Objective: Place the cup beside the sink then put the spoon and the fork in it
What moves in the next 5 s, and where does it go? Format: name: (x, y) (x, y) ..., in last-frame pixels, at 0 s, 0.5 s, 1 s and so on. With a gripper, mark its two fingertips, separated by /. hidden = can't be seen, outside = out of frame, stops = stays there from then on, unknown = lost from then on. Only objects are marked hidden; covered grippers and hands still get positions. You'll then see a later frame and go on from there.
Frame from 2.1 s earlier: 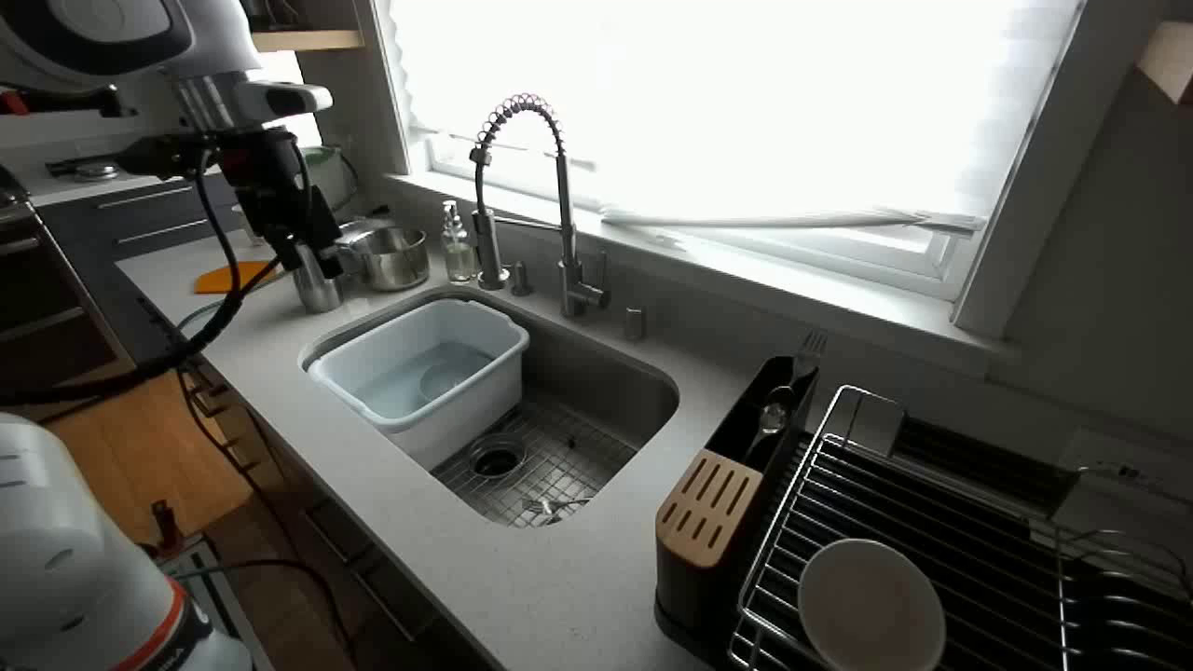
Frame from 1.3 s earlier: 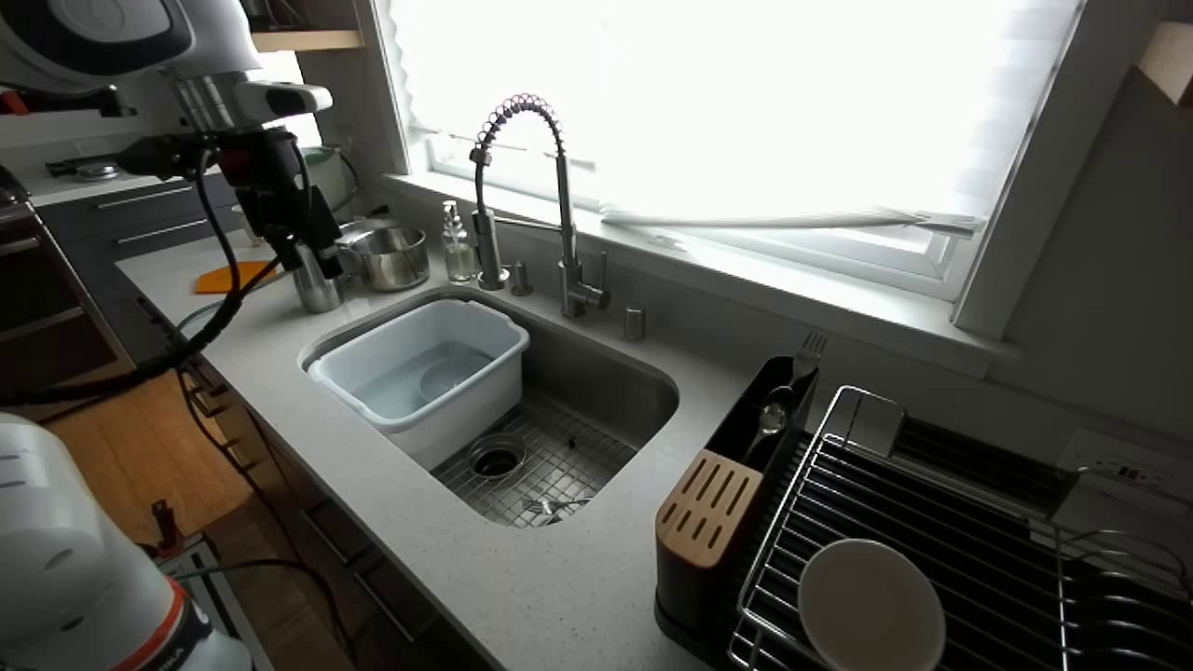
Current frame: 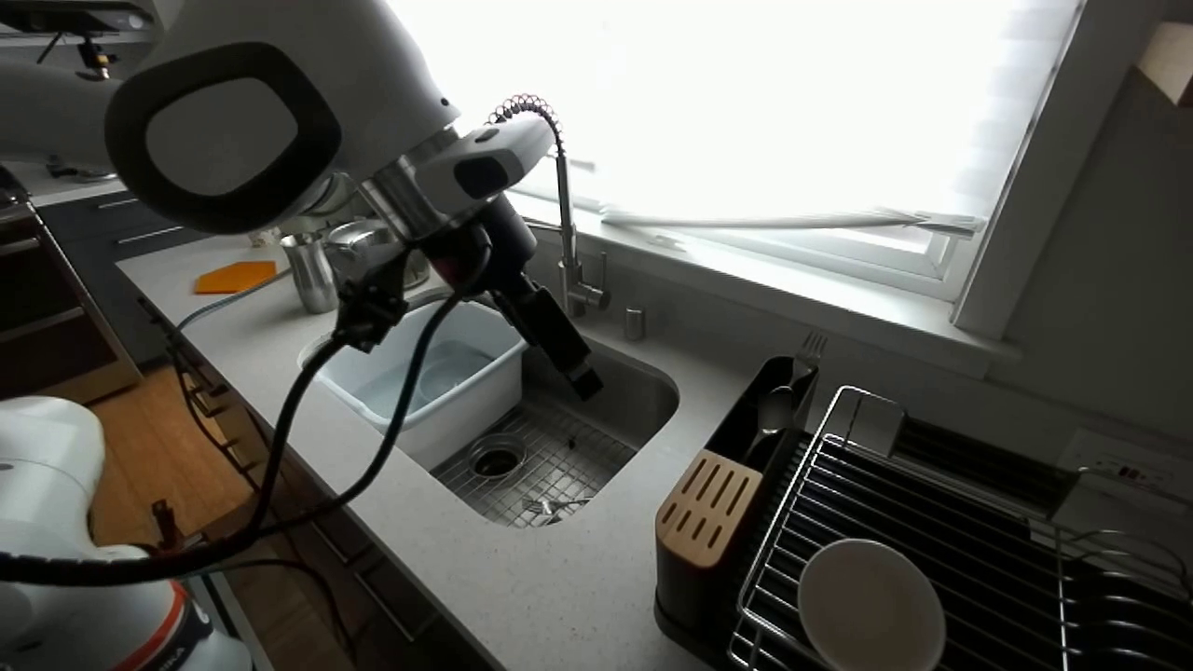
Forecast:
patterned paper cup: (869, 611) (869, 611) (869, 611) (869, 611) (869, 611) (869, 611) (870, 607) (877, 562) (890, 475) (830, 374) (674, 296)
gripper: (594, 393)/(558, 360) (607, 406)/(567, 370) (646, 489)/(619, 418) (727, 570)/(708, 456) (808, 590)/(777, 467) (841, 598)/(807, 480) (849, 572)/(829, 510) (861, 539)/(859, 533) (885, 489)/(881, 484) (816, 290)/(812, 288) (621, 242)/(618, 240)

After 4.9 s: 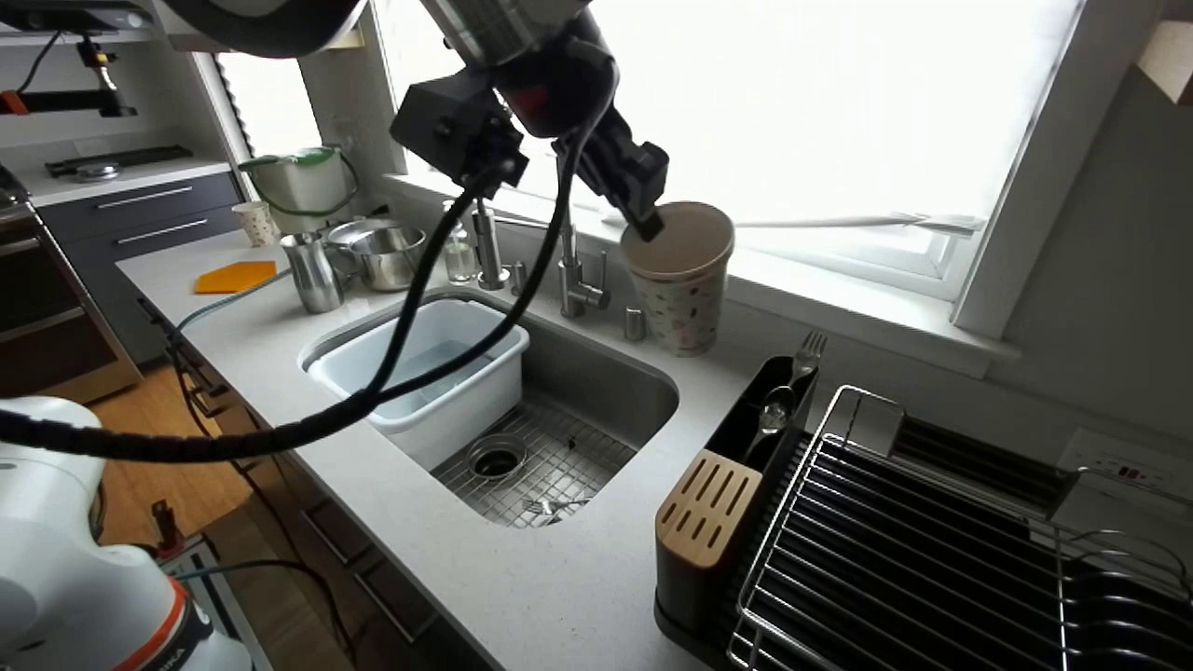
patterned paper cup: (678, 278) (662, 346) (646, 414) (641, 453) (643, 472) (645, 491) stops
gripper: (656, 238)/(652, 237) (593, 301)/(590, 300) (611, 380)/(608, 379) (626, 443)/(624, 442) (635, 462)/(618, 452) (667, 423)/(621, 395) (693, 383)/(658, 336) (728, 399)/(707, 343) (726, 416)/(716, 357) (751, 426)/(747, 366) (771, 419)/(769, 387)

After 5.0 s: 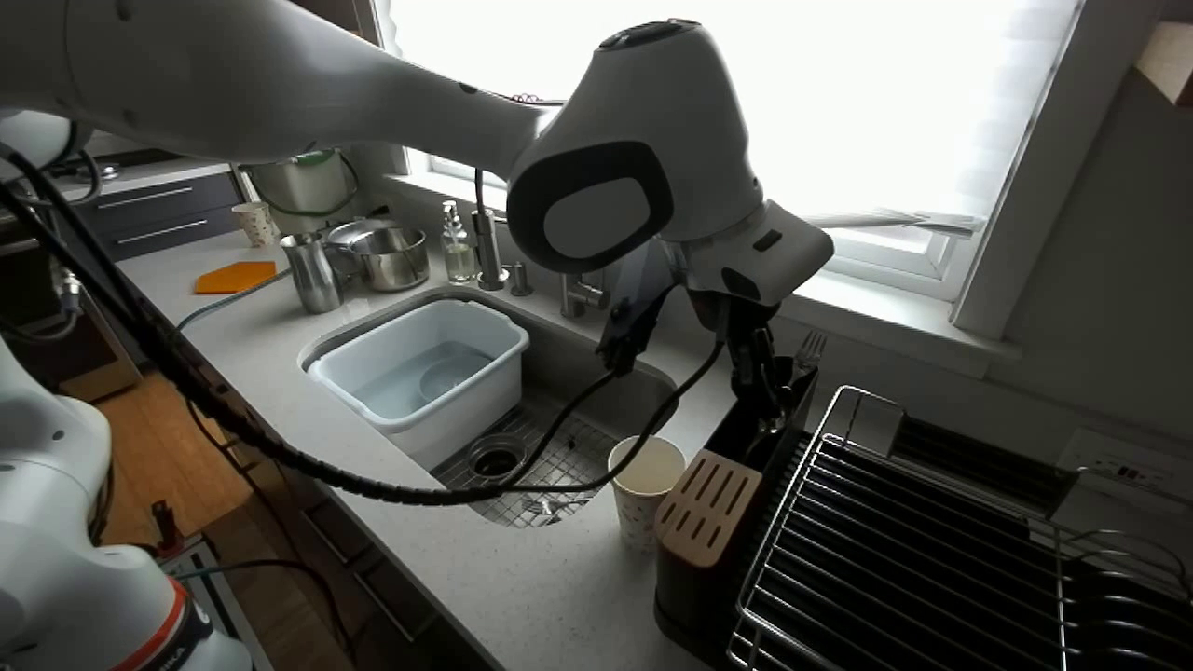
metal spoon: (753, 453) (755, 453) (759, 443) (767, 395) (771, 333) (715, 311) (653, 347) (641, 385) (645, 419) (647, 448) (647, 475)
gripper: (771, 419)/(769, 387) (782, 404)/(781, 401) (784, 399)/(784, 396) (799, 342)/(799, 339) (805, 269)/(804, 267) (737, 246)/(736, 243) (666, 288)/(666, 286) (660, 324)/(660, 321) (662, 355)/(661, 352) (662, 395)/(661, 392) (662, 423)/(662, 419)

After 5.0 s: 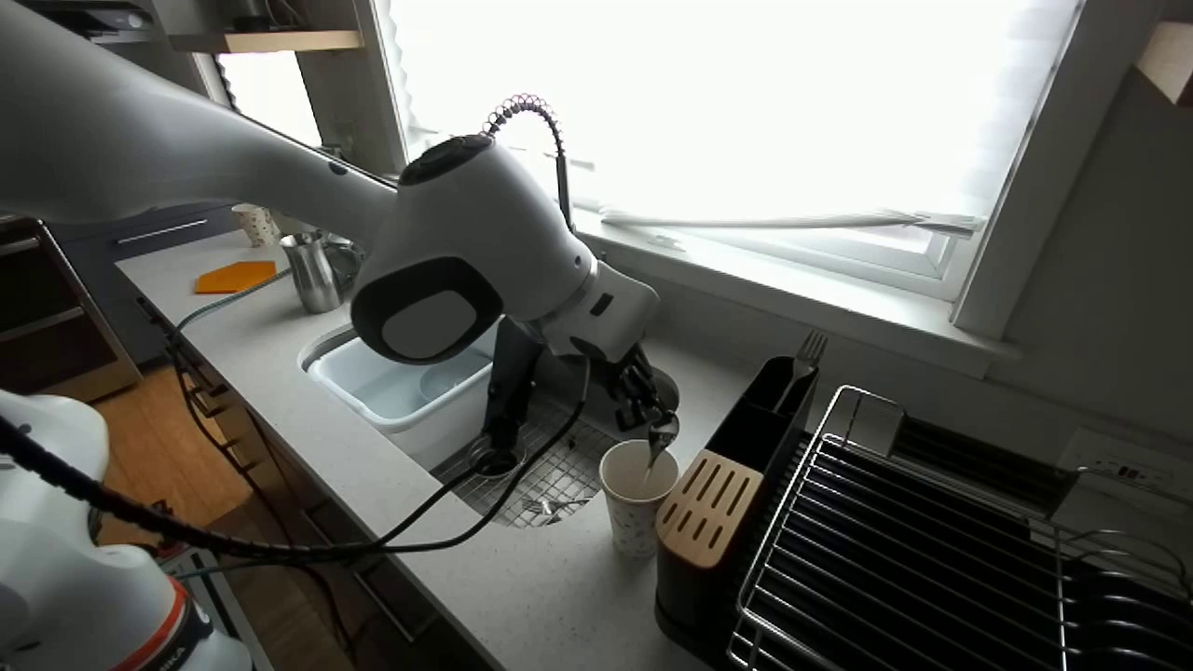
metal fork: (785, 397) (785, 397) (785, 397) (785, 397) (785, 397) (785, 397) (783, 397) (788, 382) (793, 332) (747, 295) (661, 325)
gripper: (662, 423)/(662, 419) (671, 444)/(664, 406) (702, 407)/(692, 343) (756, 344)/(751, 282) (797, 347)/(784, 295) (815, 358)/(798, 318) (817, 350)/(811, 338) (825, 334)/(824, 332) (835, 269)/(834, 267) (796, 209)/(795, 208) (689, 257)/(689, 255)

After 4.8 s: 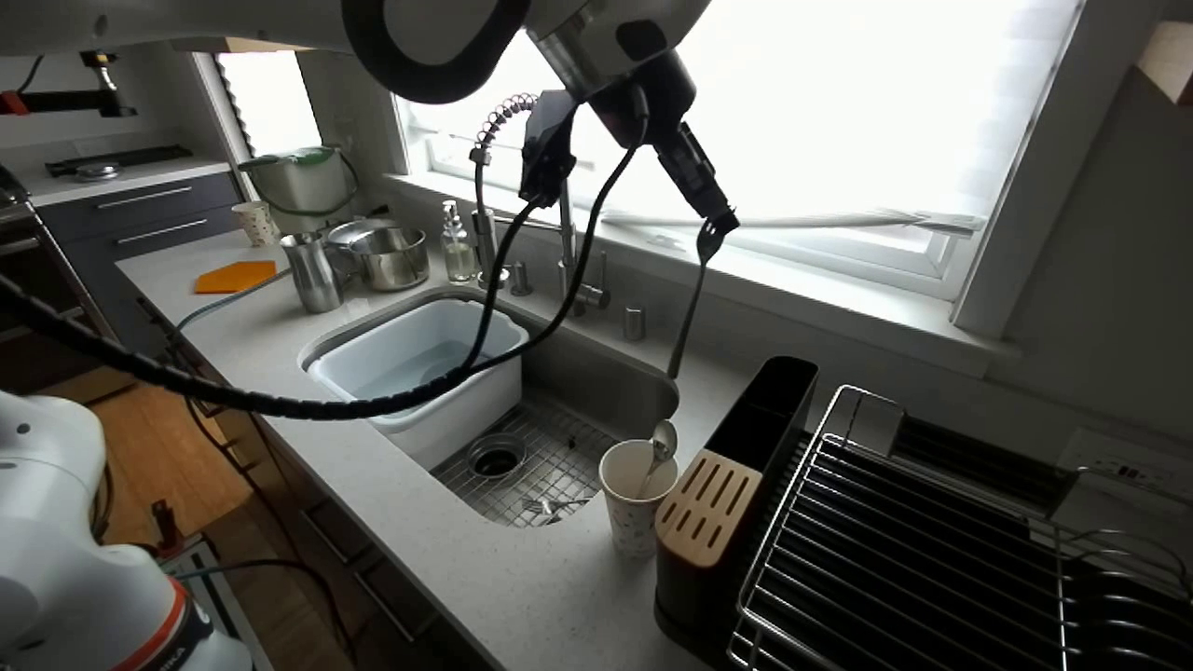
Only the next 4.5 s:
metal fork: (693, 298) (618, 361) (627, 385) (630, 416) (636, 447) (637, 461) (636, 471) (636, 479) stops
gripper: (729, 232)/(728, 231) (650, 299)/(650, 297) (654, 324)/(653, 322) (657, 351)/(657, 350) (660, 384)/(659, 382) (660, 404)/(659, 402) (658, 417)/(656, 411) (662, 432)/(646, 394) (660, 422)/(636, 369) (645, 436)/(619, 382)

